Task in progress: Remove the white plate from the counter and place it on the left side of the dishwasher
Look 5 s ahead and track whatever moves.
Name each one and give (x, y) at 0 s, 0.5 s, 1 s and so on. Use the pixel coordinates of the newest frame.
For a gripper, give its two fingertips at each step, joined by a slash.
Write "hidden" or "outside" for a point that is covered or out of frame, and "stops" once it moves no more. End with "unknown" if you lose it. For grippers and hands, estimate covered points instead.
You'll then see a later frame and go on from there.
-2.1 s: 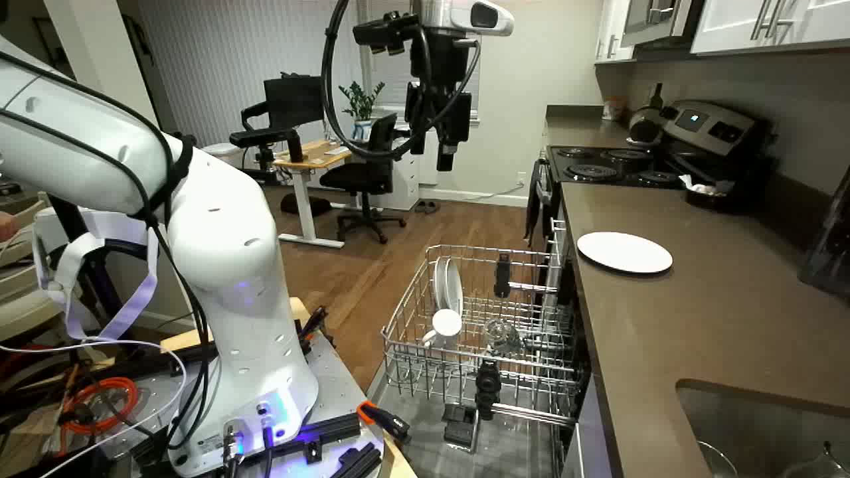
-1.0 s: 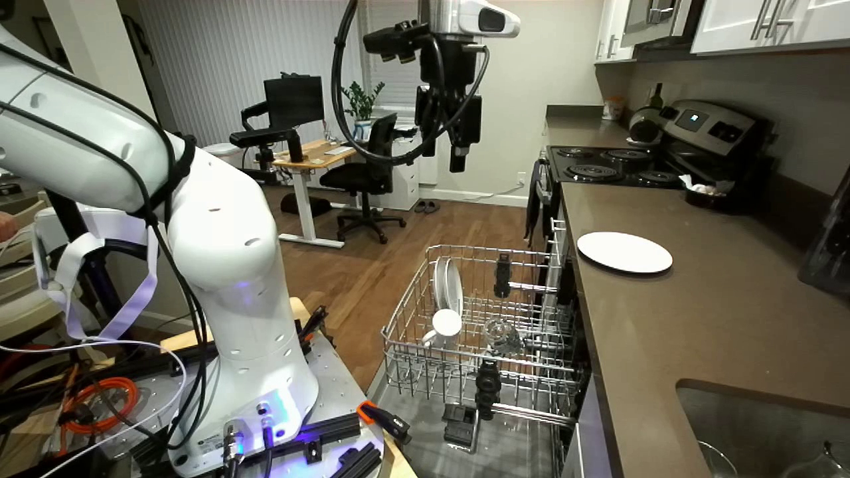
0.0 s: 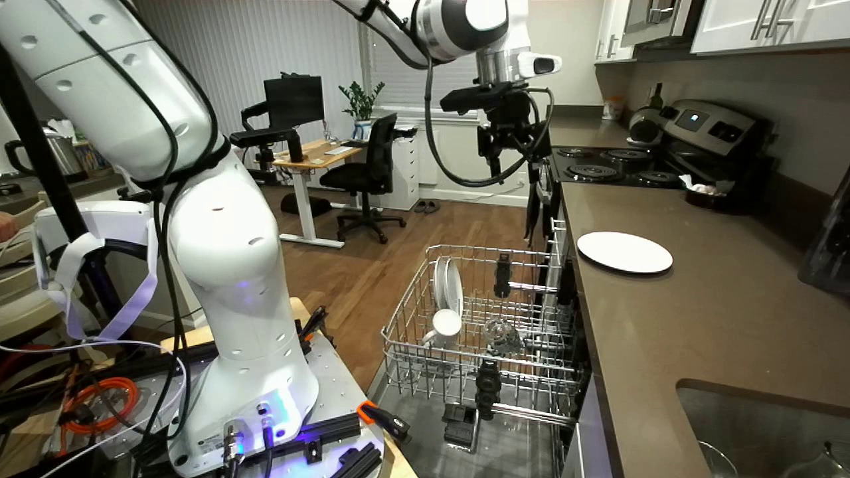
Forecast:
gripper: (534, 183)/(499, 179) (574, 192)/(537, 195) (594, 212)/(558, 217) (606, 221)/(572, 230) (606, 223)/(573, 234) (604, 224)/(571, 234) (600, 222)/(570, 235) (605, 223)/(578, 240) (608, 225)/(584, 244) stops

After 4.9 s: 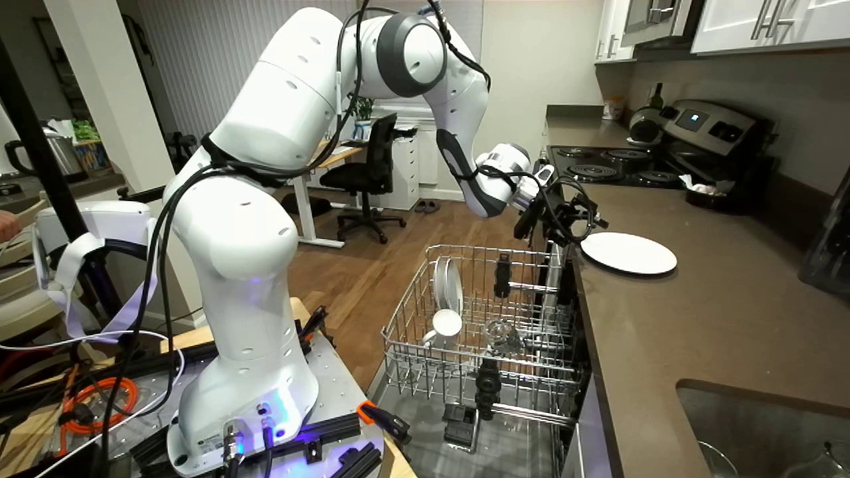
white plate: (628, 254) (636, 255) (629, 253) (622, 251) (610, 250) stops
gripper: (607, 227)/(590, 245) (605, 235)/(595, 246) (598, 239)/(597, 240) (586, 237)/(584, 238) (573, 237)/(572, 238) (568, 242)/(566, 245) (572, 241)/(563, 250) (578, 236)/(560, 256) (584, 240)/(568, 259) (581, 244)/(575, 252) (582, 241)/(579, 244)

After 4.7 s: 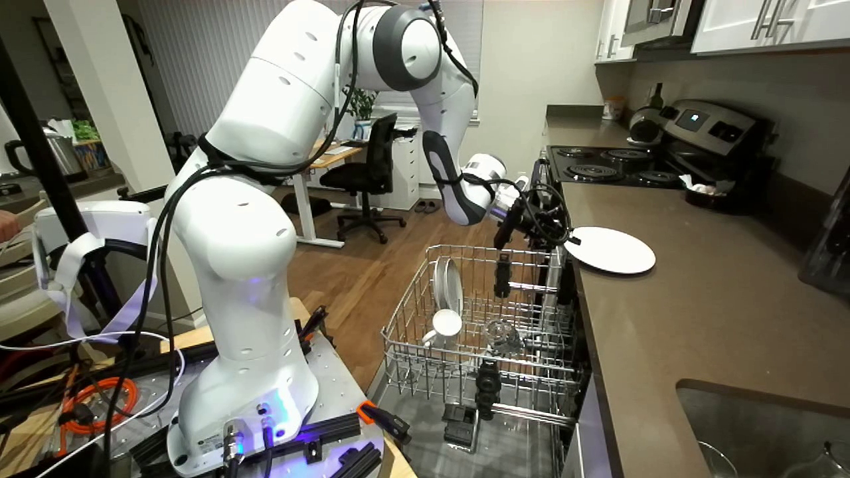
white plate: (608, 250) (610, 248) (601, 243) (571, 235) (530, 230) (496, 227) (482, 228) (474, 244) (466, 260) (479, 246) (485, 240)
gripper: (580, 243)/(578, 246) (581, 241)/(579, 245) (574, 239)/(572, 242) (548, 229)/(546, 232) (504, 223)/(502, 227) (465, 221)/(463, 224) (473, 205)/(469, 207) (483, 238)/(479, 238) (455, 243)/(452, 243) (480, 220)/(476, 221) (479, 219)/(475, 219)

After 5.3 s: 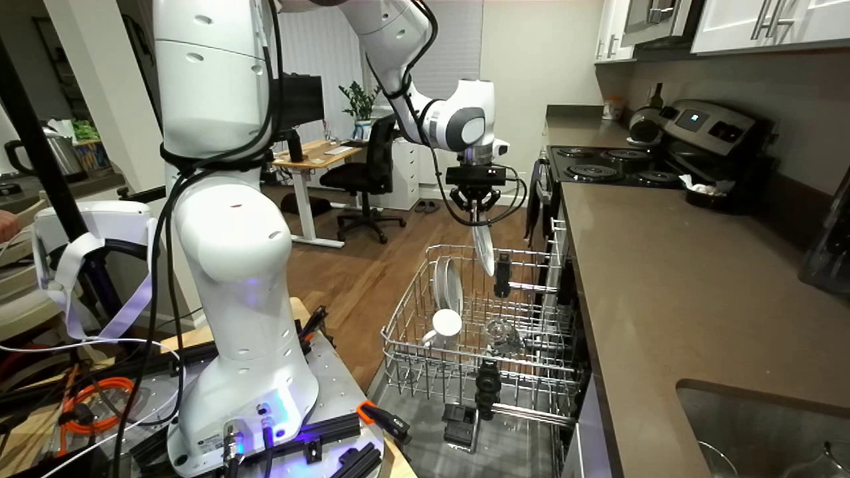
white plate: (482, 243) (474, 251) (467, 257) (465, 261) (464, 267) (463, 274) (461, 280) (462, 283) stops
gripper: (477, 223)/(473, 223) (469, 233)/(465, 233) (462, 240)/(458, 239) (461, 242)/(458, 242) (462, 248)/(458, 248) (462, 256)/(459, 255) (461, 260)/(457, 260) (463, 264)/(459, 264) (462, 269)/(459, 268) (461, 271)/(458, 271) (461, 270)/(449, 268)

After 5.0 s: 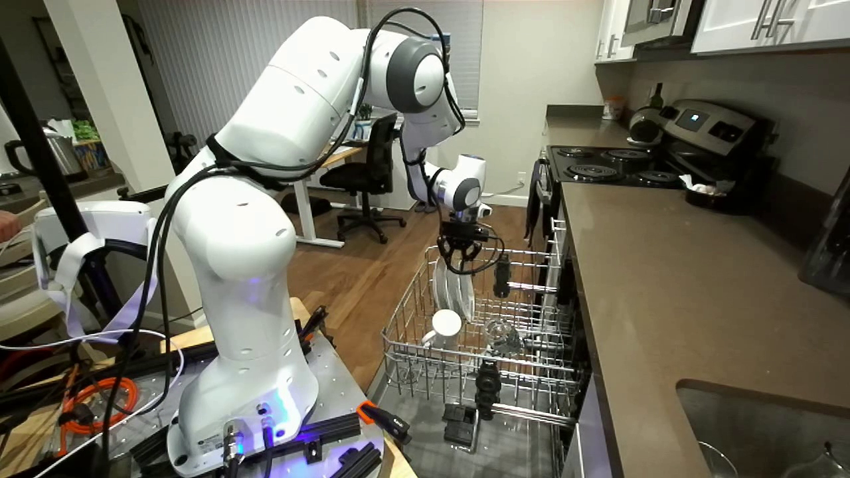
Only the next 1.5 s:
gripper: (461, 270)/(449, 268) (483, 251)/(459, 250) (496, 230)/(466, 232) (508, 222)/(476, 226)

